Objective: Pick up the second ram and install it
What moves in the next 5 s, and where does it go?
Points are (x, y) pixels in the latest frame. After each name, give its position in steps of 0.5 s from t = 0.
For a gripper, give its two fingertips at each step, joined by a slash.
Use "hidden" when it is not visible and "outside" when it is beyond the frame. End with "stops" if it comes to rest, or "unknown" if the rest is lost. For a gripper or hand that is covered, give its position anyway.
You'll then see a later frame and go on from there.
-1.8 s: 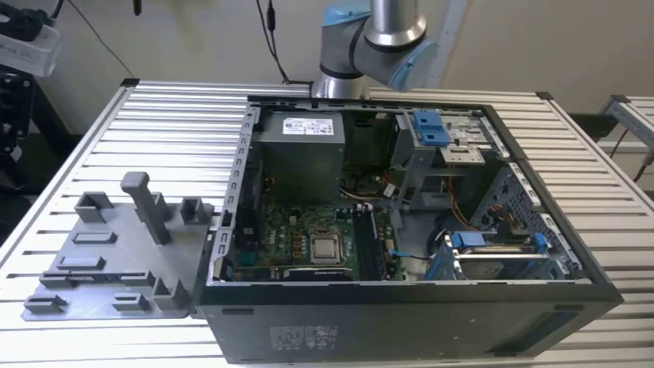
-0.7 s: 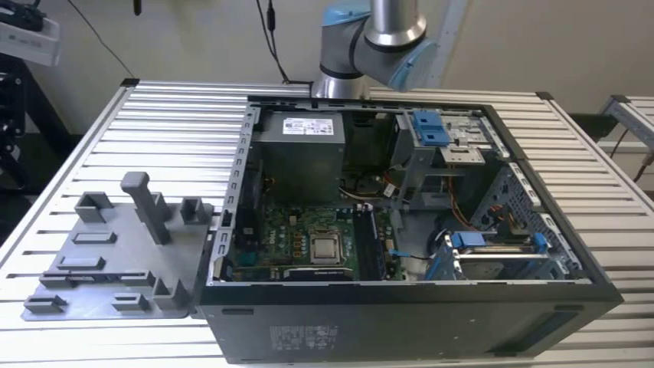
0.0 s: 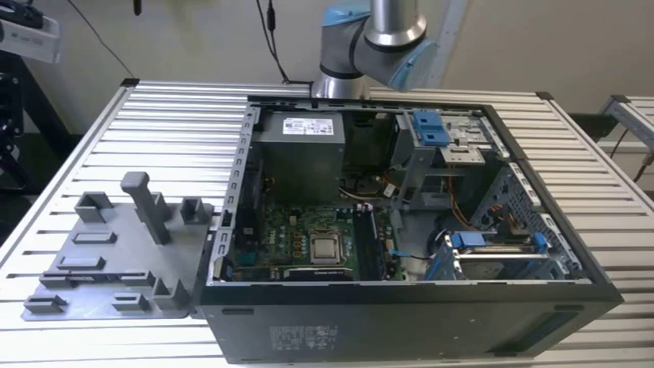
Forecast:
gripper: (20, 186)/(19, 186) (20, 186)/(19, 186) (20, 185)/(19, 186) (24, 180)/(15, 192) (29, 172)/(8, 199) (31, 169)/(5, 201) (31, 169)/(5, 201) (33, 173)/(8, 205) (37, 178)/(12, 210) (41, 183)/(17, 214) (43, 185)/(20, 217)

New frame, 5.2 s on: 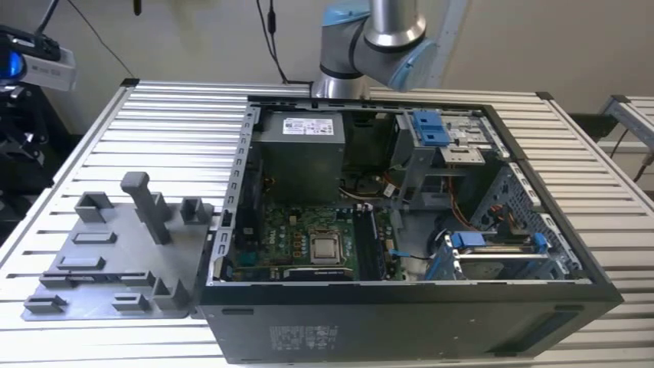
gripper: (43, 187)/(20, 219) (46, 190)/(23, 222) (49, 187)/(28, 218) (49, 187)/(27, 219) (49, 191)/(28, 222) (53, 195)/(33, 226) (56, 199)/(38, 231) (60, 203)/(42, 235) (63, 207)/(46, 238) (65, 211)/(49, 242) (67, 211)/(50, 242)

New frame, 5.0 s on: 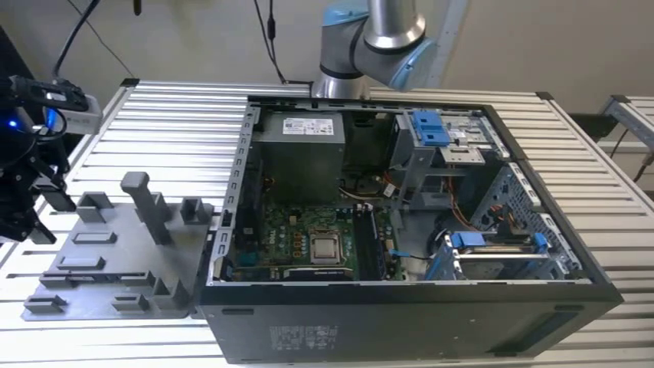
gripper: (67, 211)/(50, 242) (68, 213)/(52, 244) (72, 218)/(56, 248) (74, 221)/(59, 252) (78, 226)/(63, 256) (81, 230)/(67, 260) (84, 233)/(70, 263) (87, 237)/(74, 267) (90, 241)/(77, 270) (93, 245)/(81, 274) (94, 250)/(82, 279)

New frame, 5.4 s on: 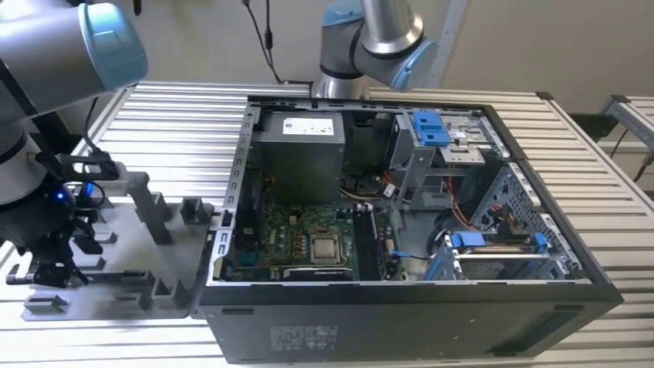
gripper: (95, 254)/(83, 283) (96, 257)/(85, 286) (98, 260)/(87, 289) (98, 261)/(88, 291) (98, 262)/(87, 291) (98, 263)/(88, 290) (97, 266)/(89, 288) (96, 270)/(91, 284) (95, 274)/(93, 280) stops

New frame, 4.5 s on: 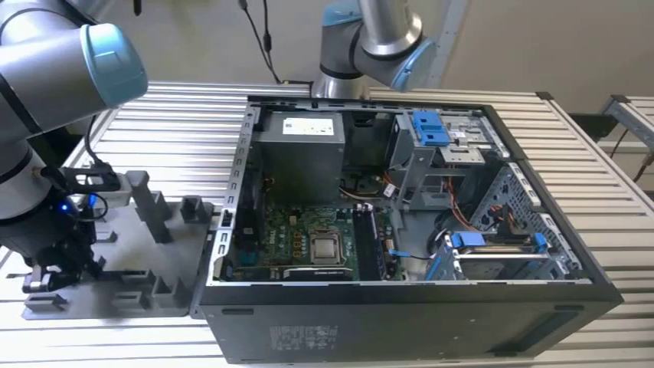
RAM stick: (97, 276) (97, 276) (97, 275) (97, 274) (94, 271) (92, 268) (90, 266) (88, 262) (85, 259) stops
gripper: (94, 276)/(93, 278) (94, 276)/(93, 278) (94, 276)/(93, 278) (93, 274)/(92, 277) (90, 271)/(89, 273) (87, 267)/(86, 270) (84, 265)/(83, 267) (82, 263)/(81, 265) (80, 260)/(79, 263) stops

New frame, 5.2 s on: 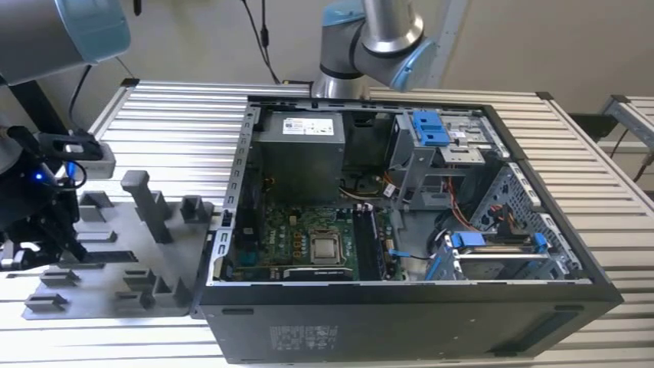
RAM stick: (84, 258) (83, 258) (83, 258) (82, 257) (81, 256) (81, 255) (80, 253) (79, 250) (78, 249) stops
gripper: (78, 257)/(77, 260) (78, 258)/(77, 260) (78, 258)/(77, 260) (77, 256)/(76, 259) (76, 256)/(75, 258) (75, 255)/(74, 257) (74, 254)/(73, 256) (72, 250)/(71, 253) stops

